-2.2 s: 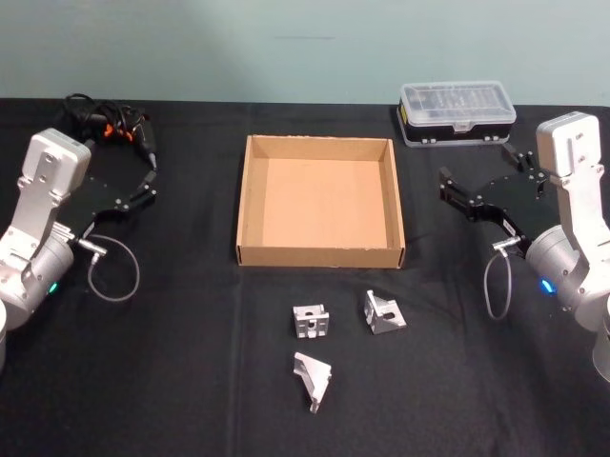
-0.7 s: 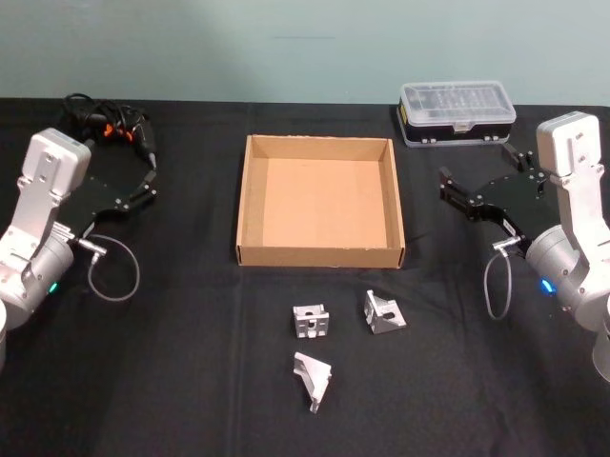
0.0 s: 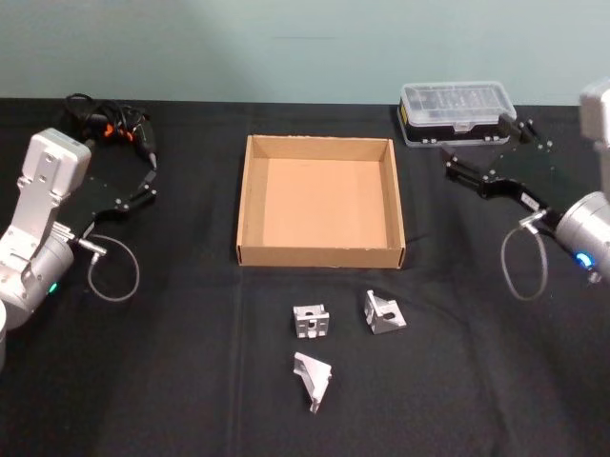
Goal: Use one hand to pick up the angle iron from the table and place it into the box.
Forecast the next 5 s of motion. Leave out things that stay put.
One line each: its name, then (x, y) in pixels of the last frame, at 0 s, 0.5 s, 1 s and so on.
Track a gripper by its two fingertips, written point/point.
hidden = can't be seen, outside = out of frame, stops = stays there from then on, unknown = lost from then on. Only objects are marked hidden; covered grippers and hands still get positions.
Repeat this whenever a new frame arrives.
robot's right gripper: (445, 151)/(500, 121) (431, 143)/(473, 98) (400, 228)/(415, 170) (394, 276)/(396, 216) (400, 314)/(391, 255) (398, 331)/(384, 273) (386, 333)/(369, 277) (390, 337)/(370, 282) (387, 342)/(366, 288) stops

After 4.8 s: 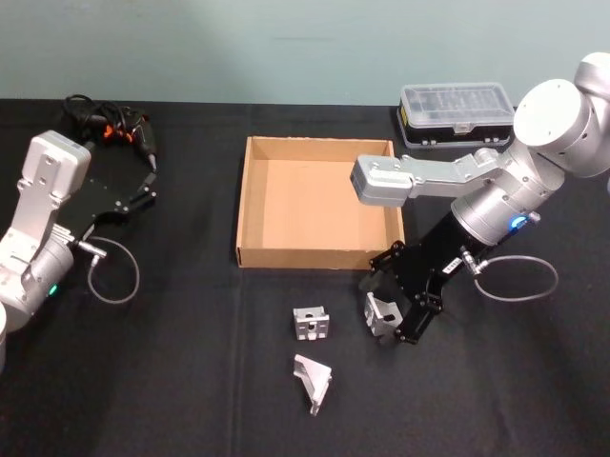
silver angle bracket: (383, 314) (383, 316) (379, 311) (368, 258) (356, 205) (348, 166) (351, 180) (350, 189) stops
robot's right gripper: (388, 341)/(366, 287) (382, 333)/(368, 298) (376, 320)/(366, 294) (351, 228)/(348, 201) (337, 165)/(346, 142) (331, 171)/(342, 150) (334, 186)/(345, 165) (334, 193)/(351, 162) (335, 175)/(359, 130) (336, 200)/(348, 142) (333, 274)/(328, 209)

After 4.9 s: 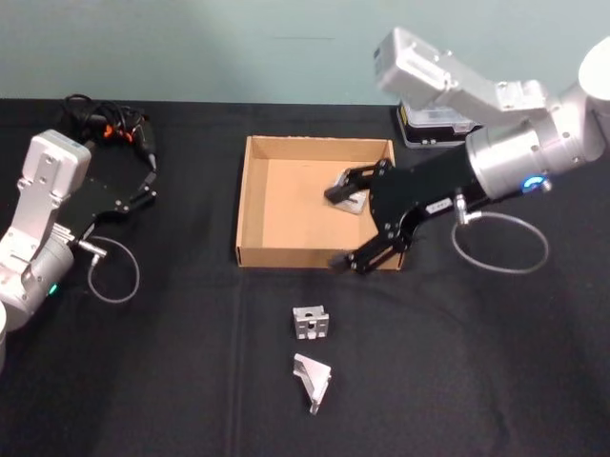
silver angle bracket: (311, 322) (311, 322) (311, 322) (311, 322) (311, 322) (311, 322) (311, 322) (311, 322) (311, 323) (305, 300) (310, 209)
robot's right gripper: (335, 265)/(331, 201) (328, 318)/(319, 254) (329, 351)/(319, 287) (332, 343)/(325, 282) (326, 343)/(318, 283) (323, 350)/(314, 290) (319, 353)/(309, 294) (315, 345)/(307, 303) (312, 335)/(309, 321) (311, 319)/(310, 314) (305, 207)/(305, 202)

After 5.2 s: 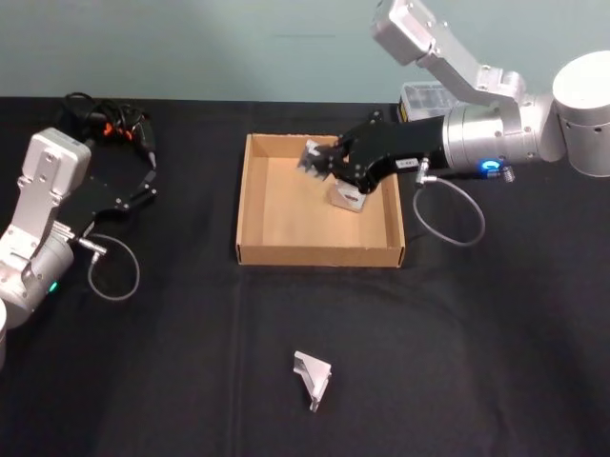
silver angle bracket: (315, 159) (335, 185) (355, 210) (360, 221) (355, 231) stops
robot's right gripper: (316, 167)/(317, 162) (337, 188)/(338, 184) (355, 216)/(357, 212) (357, 221)/(361, 213) (350, 218)/(363, 189) (348, 206)/(373, 156) (335, 260)/(354, 200) (321, 352)/(331, 285) (321, 396)/(328, 328) (315, 416)/(321, 347) (314, 427)/(317, 358)

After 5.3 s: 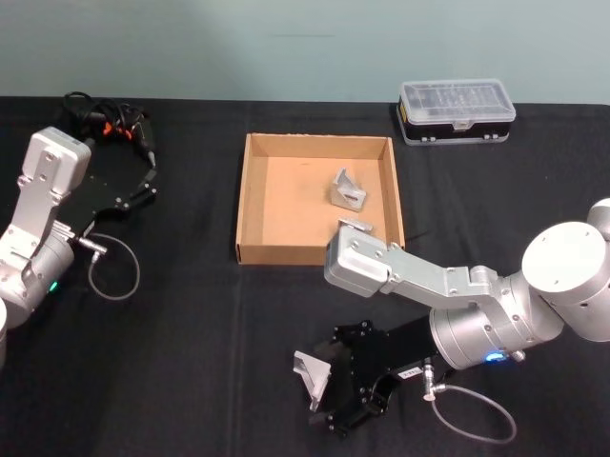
silver angle bracket: (313, 380) (313, 380) (311, 382) (307, 357) (305, 285) (302, 213) (299, 197) (296, 215) stops
robot's right gripper: (318, 425)/(321, 357) (317, 421)/(322, 354) (314, 414)/(317, 365) (313, 405)/(315, 368) (305, 292)/(313, 257) (300, 199)/(315, 170) (291, 214)/(305, 188) (291, 227)/(309, 193) (293, 218)/(321, 171) (372, 167)/(416, 126) (438, 189)/(489, 157)

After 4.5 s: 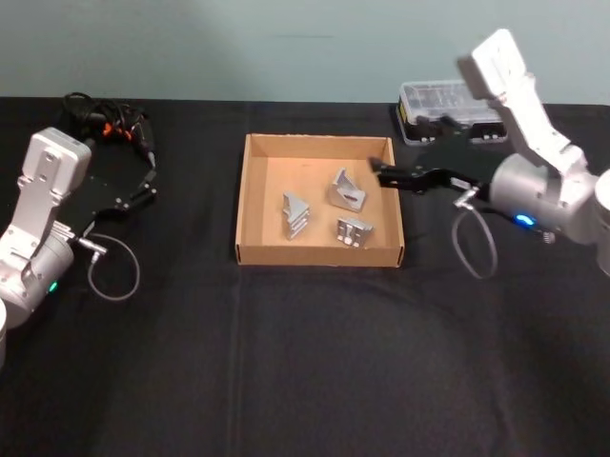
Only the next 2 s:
robot's right gripper: (372, 167)/(416, 126) (438, 189)/(489, 157) (445, 196)/(496, 166) stops

